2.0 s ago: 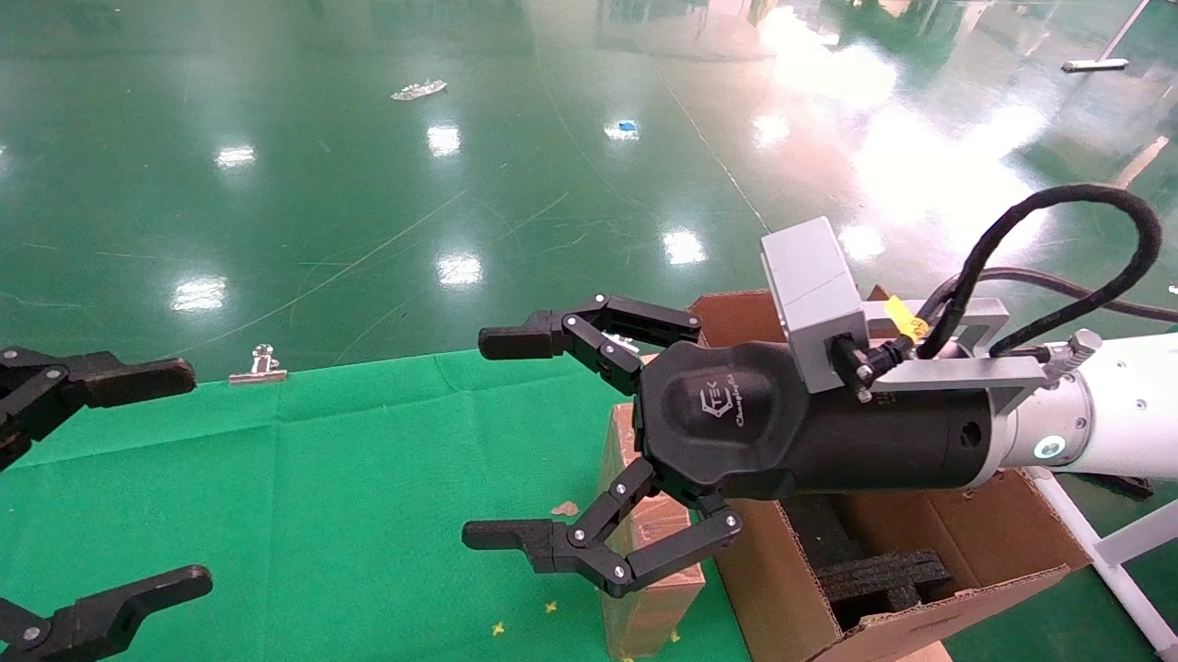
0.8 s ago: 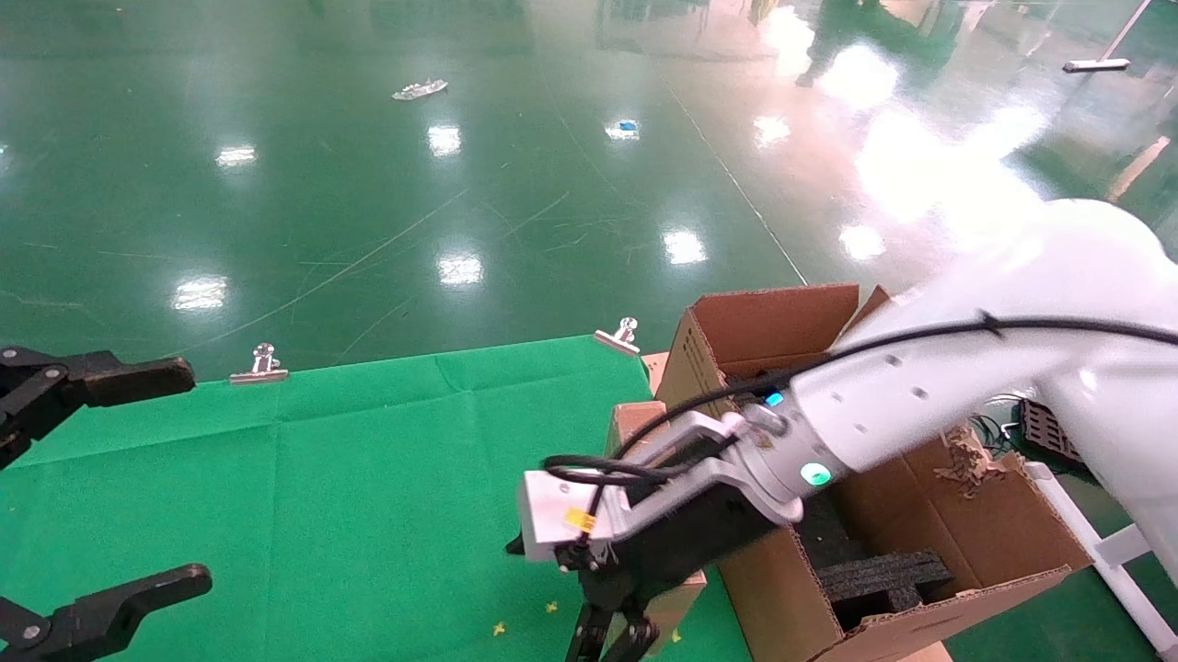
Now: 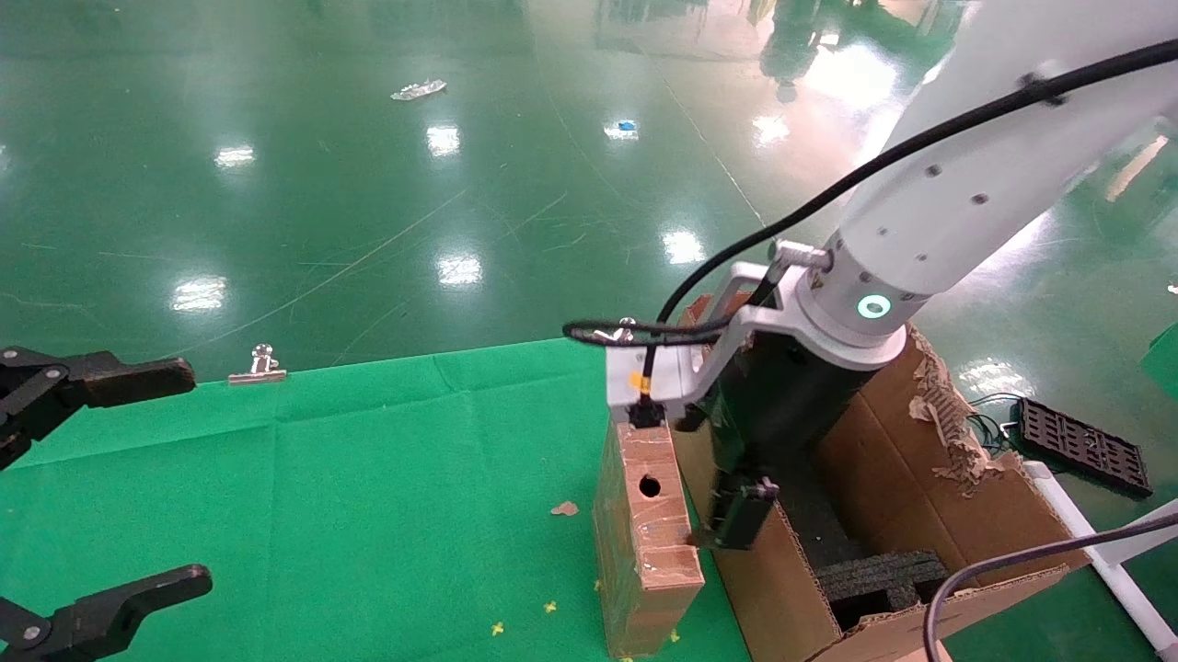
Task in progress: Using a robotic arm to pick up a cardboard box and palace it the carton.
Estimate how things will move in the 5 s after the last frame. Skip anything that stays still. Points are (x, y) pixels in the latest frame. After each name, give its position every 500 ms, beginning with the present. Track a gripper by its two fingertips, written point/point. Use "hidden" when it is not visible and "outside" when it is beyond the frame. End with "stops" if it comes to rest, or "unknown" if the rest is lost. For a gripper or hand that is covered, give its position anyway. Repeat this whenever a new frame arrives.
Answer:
small taped cardboard box: (644, 531) (644, 531) (644, 531) (644, 531) (646, 531) (648, 531) (649, 530) (644, 521) (639, 513) (731, 488) (824, 463)
robot's left gripper: outside/(42, 465) outside/(42, 465) outside/(42, 465) outside/(42, 465) outside/(42, 465) outside/(42, 465) outside/(43, 465) (64, 653)/(57, 474) (92, 602)/(86, 500) (102, 561)/(100, 531) (102, 550)/(102, 540)
robot's right gripper: (670, 551)/(657, 462) (686, 541)/(675, 454) (665, 555)/(655, 467) (667, 548)/(678, 464) (646, 564)/(692, 508) (623, 561)/(672, 513) (634, 565)/(681, 514) (644, 566)/(681, 520) (634, 504)/(652, 479) (750, 261)/(761, 252) (901, 347)/(913, 342)

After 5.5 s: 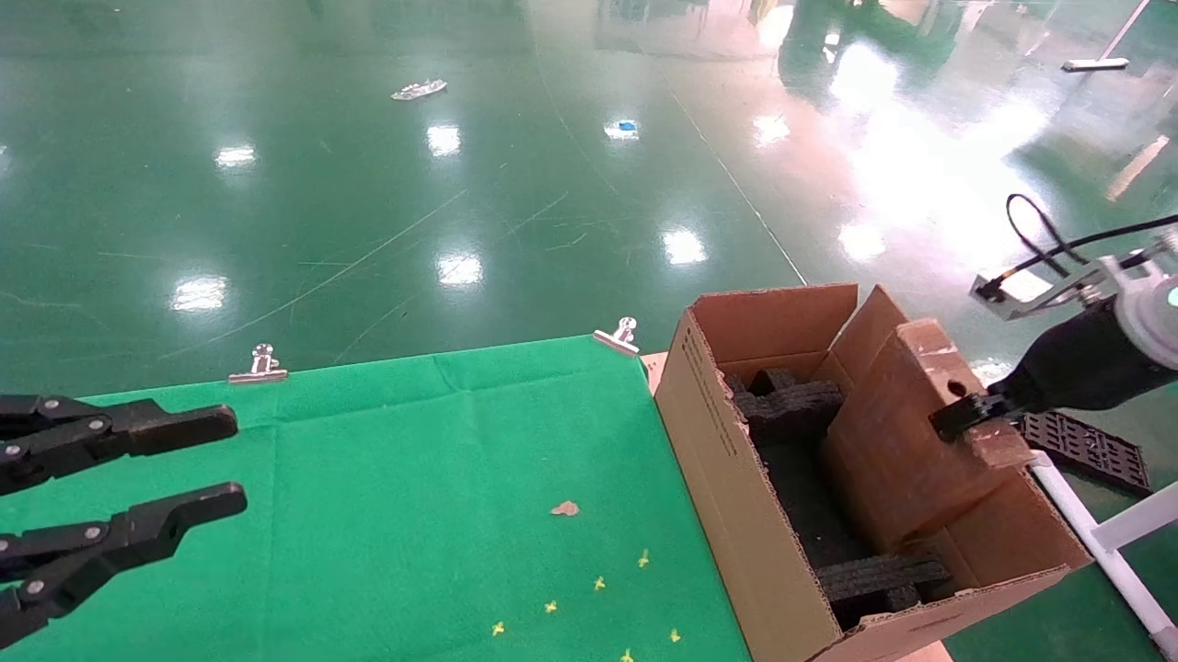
small taped cardboard box: (917, 438) (898, 456) (878, 471) (882, 471) (885, 476) (849, 489) stops
robot's left gripper: (102, 565)/(99, 527) (88, 613)/(81, 493) (59, 660)/(52, 471) outside/(42, 465) stops
robot's right gripper: (931, 428)/(943, 424) (911, 460)/(923, 457) (882, 485)/(893, 481) (888, 488)/(899, 484) (890, 482)/(911, 474) (876, 449)/(917, 432) (870, 337)/(922, 313) (823, 305)/(870, 275) (682, 345)/(716, 308) (576, 384)/(603, 328) (511, 441)/(529, 347)

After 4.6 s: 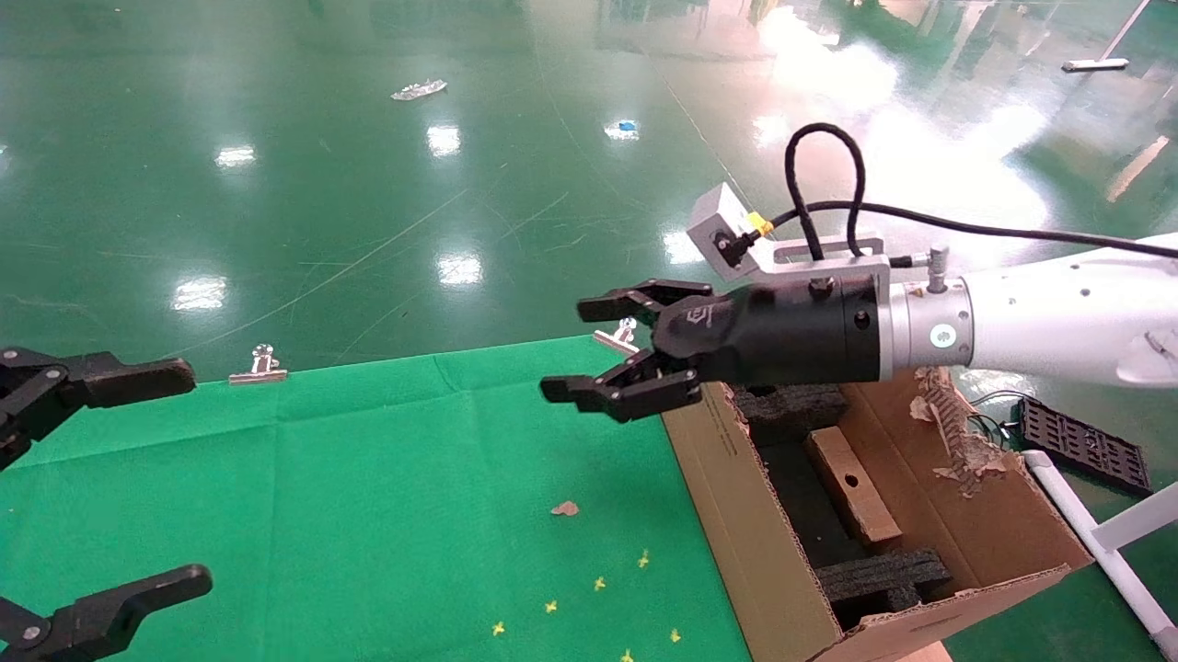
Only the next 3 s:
robot's right gripper: (559, 393)/(585, 331) (503, 458)/(519, 354) (490, 551)/(494, 393) (491, 544)/(496, 390) stops

